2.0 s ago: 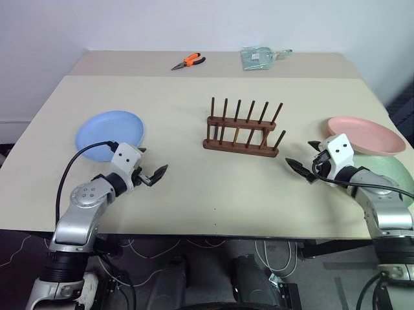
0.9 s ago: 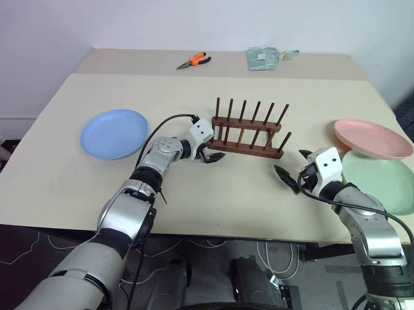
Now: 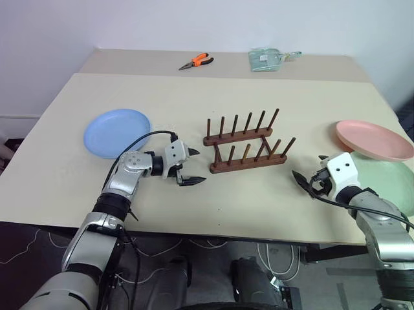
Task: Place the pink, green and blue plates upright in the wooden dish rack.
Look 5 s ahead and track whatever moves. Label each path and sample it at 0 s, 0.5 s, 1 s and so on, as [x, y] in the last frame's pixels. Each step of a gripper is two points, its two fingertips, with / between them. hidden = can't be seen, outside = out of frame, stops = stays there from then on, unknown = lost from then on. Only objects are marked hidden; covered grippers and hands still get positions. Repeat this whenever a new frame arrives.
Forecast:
wooden dish rack: [246, 145] [246, 145] [242, 131] [242, 126] stops
pink plate: [371, 138] [371, 138] [371, 138] [371, 138] [371, 138] [354, 74] [300, 72] [287, 83] [283, 93] [280, 103] [280, 103]
green plate: [378, 181] [378, 181] [378, 181] [378, 181] [378, 181] [378, 181] [378, 181] [379, 181] [380, 181] [381, 181] [389, 89]
left gripper: [200, 152]/[206, 179] [219, 181]/[221, 191] [214, 156]/[217, 160] [221, 146]/[227, 151] [235, 151]/[240, 160] [213, 140]/[217, 149] [203, 126]/[209, 133] [207, 128]/[213, 134] [215, 132]/[220, 139] [222, 136]/[226, 143] [202, 125]/[206, 133]
right gripper: [292, 170]/[318, 156] [273, 177]/[276, 173] [266, 157]/[270, 154] [330, 132]/[337, 126] [359, 145]/[362, 139] [334, 100]/[343, 96] [292, 85]/[301, 83] [298, 106]/[306, 104] [321, 141]/[329, 138] [345, 176]/[353, 172] [359, 102]/[371, 101]

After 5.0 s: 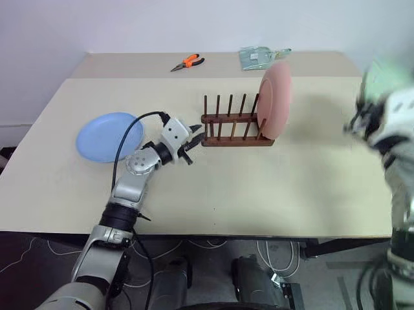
green plate: [389, 89] [250, 37] [239, 77] [243, 86] [246, 95] [249, 102] stops
blue plate: [115, 135] [115, 135] [115, 135] [115, 135] [115, 135] [115, 135] [158, 98] [178, 78] [187, 62] [195, 36] [213, 79]
left gripper: [202, 125]/[206, 133] [189, 136]/[194, 141] [186, 138]/[192, 143] [155, 141]/[160, 146] [123, 143]/[127, 148] [96, 148]/[101, 152] [124, 99]/[127, 106] [120, 94]/[130, 101] [98, 108]/[120, 116] [129, 142]/[155, 154] [153, 139]/[175, 152]
right gripper: [359, 102]/[371, 101] [248, 10]/[260, 11] [233, 59]/[239, 60] [223, 82]/[235, 70] [213, 104]/[230, 80] [205, 125]/[226, 92] [184, 154]/[192, 118] [176, 136]/[182, 109] [176, 107]/[185, 94] [179, 56]/[198, 58] [204, 69]/[215, 70]

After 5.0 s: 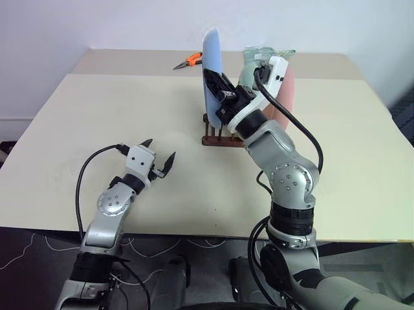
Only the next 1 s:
blue plate: [213, 79] [215, 93] [219, 100]
left gripper: [153, 139]/[175, 152] [163, 142]/[185, 157] [163, 143]/[185, 158]
right gripper: [204, 69]/[215, 70] [195, 64]/[206, 63] [252, 11]/[289, 0]

